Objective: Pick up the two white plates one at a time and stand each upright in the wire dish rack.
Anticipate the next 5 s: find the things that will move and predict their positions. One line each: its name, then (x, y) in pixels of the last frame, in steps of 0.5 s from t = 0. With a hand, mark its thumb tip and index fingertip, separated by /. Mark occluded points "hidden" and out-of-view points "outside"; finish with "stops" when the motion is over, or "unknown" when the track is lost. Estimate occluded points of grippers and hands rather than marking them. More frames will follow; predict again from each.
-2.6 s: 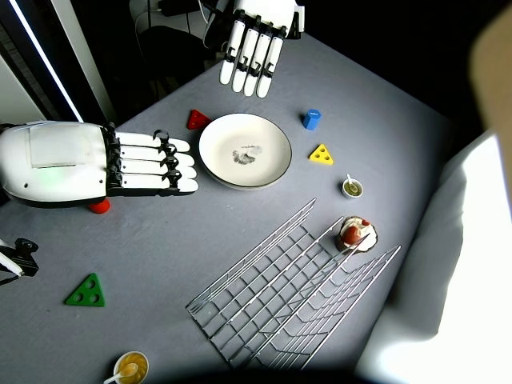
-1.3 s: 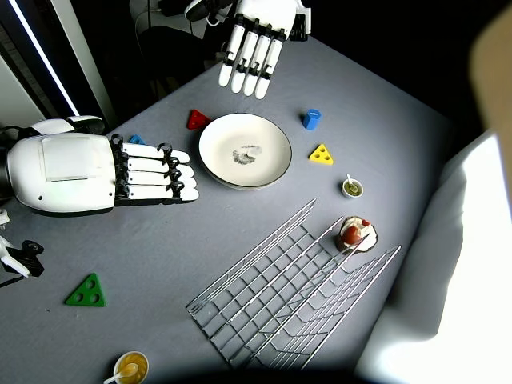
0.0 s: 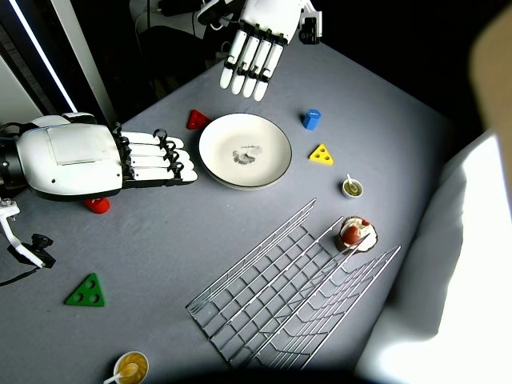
white plate with small print: (245, 150) (245, 150) (245, 150) (245, 150) (245, 150) (245, 149) (245, 149) (243, 152) (237, 159) (232, 166) (231, 167)
left robot hand: (100, 126)/(183, 144) (102, 123)/(185, 141) (102, 123)/(183, 143) (102, 124)/(182, 141) (102, 127)/(182, 140) (102, 128)/(182, 139) (102, 129)/(180, 140) (109, 137)/(188, 139) (126, 157)/(207, 138) (142, 177)/(227, 136) (160, 183)/(238, 138)
right robot hand: (198, 21)/(223, 88) (209, 39)/(236, 105) (213, 56)/(239, 119) (222, 68)/(249, 129) (224, 67)/(251, 128) (222, 65)/(247, 126) (216, 66)/(240, 127) (211, 72)/(236, 130) (203, 81)/(229, 137) (194, 90)/(223, 143) (193, 92)/(222, 144)

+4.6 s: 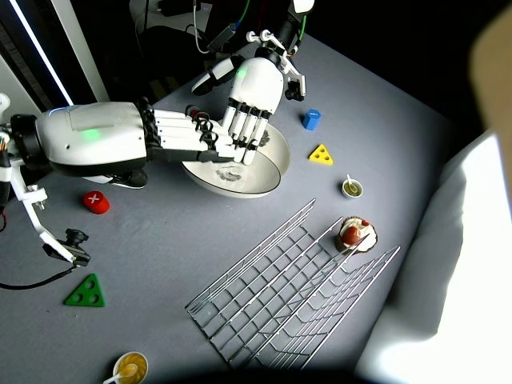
white plate with small print: (231, 167) (231, 167) (232, 167) (232, 167) (233, 167) (237, 163) (236, 158) (234, 154) (248, 143) (261, 143) (275, 185)
left robot hand: (146, 181)/(230, 136) (163, 184)/(239, 139) (181, 187)/(249, 141) (198, 190)/(258, 144) (204, 195)/(240, 159) (202, 179)/(234, 155) (204, 161)/(233, 144) (206, 144)/(232, 132) (221, 128)/(249, 114) (236, 123)/(267, 107) (251, 157)/(292, 141)
right robot hand: (193, 92)/(222, 144) (193, 93)/(222, 145) (194, 93)/(222, 145) (194, 94)/(222, 146) (196, 96)/(223, 148) (204, 89)/(231, 148) (228, 73)/(266, 130) (256, 54)/(306, 108) (259, 46)/(308, 102) (261, 40)/(310, 98) (261, 46)/(311, 103)

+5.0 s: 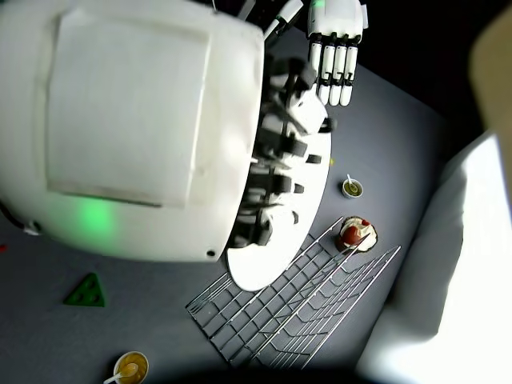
white plate with small print: (277, 190) (276, 210) (273, 236) (279, 251) (279, 261) (288, 268) (299, 274) (308, 280) (301, 280) (303, 283) (305, 286)
left robot hand: (252, 160)/(294, 144) (255, 185)/(292, 171) (260, 217)/(292, 219) (260, 225)/(297, 238) (256, 234)/(296, 250) (268, 240)/(306, 257) (282, 246)/(318, 264) (294, 252)/(327, 270) (288, 250)/(317, 269) (290, 256)/(323, 274) (297, 242)/(336, 274)
right robot hand: (261, 46)/(311, 103) (259, 51)/(309, 105) (258, 53)/(307, 106) (258, 54)/(307, 108) (258, 54)/(306, 109) (257, 55)/(306, 109) (257, 55)/(305, 110) (255, 56)/(301, 110) (241, 51)/(275, 109) (223, 39)/(243, 103) (222, 44)/(242, 107)

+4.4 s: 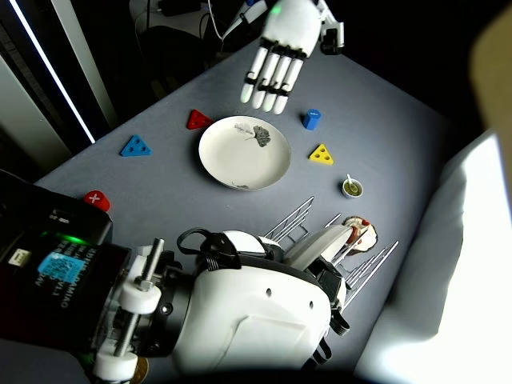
white plate with leaf print: (245, 153) (245, 153) (245, 153) (245, 153) (245, 152) (245, 150) (247, 146) (249, 138) stops
left robot hand: (290, 258)/(322, 274) (296, 244)/(335, 274) (303, 230)/(348, 274) (309, 214)/(365, 268) (313, 188)/(398, 238) (267, 151)/(359, 140) (226, 148)/(286, 138) (204, 152)/(271, 138) (197, 159)/(254, 118) (208, 172)/(270, 128) (219, 173)/(267, 136)
right robot hand: (223, 38)/(243, 102) (222, 44)/(242, 106) (221, 49)/(241, 110) (221, 54)/(241, 114) (223, 62)/(245, 120) (222, 66)/(245, 120) (221, 70)/(244, 123) (219, 70)/(240, 126) stops

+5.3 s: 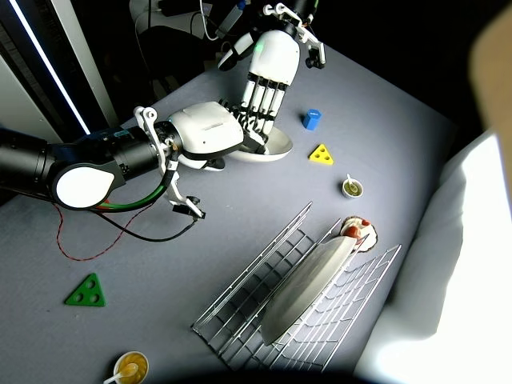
white plate with leaf print: (249, 139) (246, 140) (239, 138) (240, 133) (244, 132) (255, 139) (263, 157) (262, 185) (264, 206) (271, 225) (280, 235)
left robot hand: (224, 166)/(256, 134) (219, 154)/(242, 132) (213, 134)/(238, 118) (215, 120)/(242, 105) (220, 111)/(249, 93) (231, 114)/(267, 92) (241, 129)/(279, 112) (243, 157)/(279, 147) (246, 179)/(281, 171) (254, 199)/(290, 194) (266, 210)/(301, 205)
right robot hand: (220, 70)/(240, 126) (220, 67)/(243, 127) (245, 62)/(286, 120) (259, 58)/(302, 112) (263, 52)/(302, 106) (264, 43)/(301, 104) (260, 42)/(299, 103) (251, 48)/(291, 102) (245, 51)/(283, 106) (239, 52)/(276, 109) (239, 51)/(277, 107)

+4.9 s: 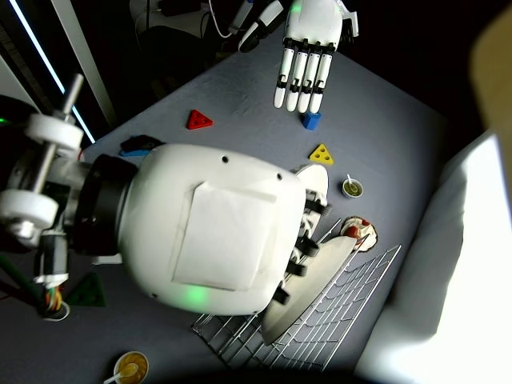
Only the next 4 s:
white plate with small print: (308, 290) (308, 290) (310, 293) (312, 295) (313, 296) (316, 299) (319, 300) (313, 297) (312, 296)
white plate with leaf print: (278, 237) (290, 229) (292, 243) (294, 256) (285, 263) (282, 269) (282, 270) hidden (282, 270)
left robot hand: (264, 212)/(298, 206) (276, 204)/(312, 198) (280, 216)/(316, 216) (283, 228)/(321, 235) (274, 235)/(311, 245) (274, 223)/(325, 252) (279, 201)/(338, 246) (286, 158)/(376, 196) (189, 129)/(324, 88)

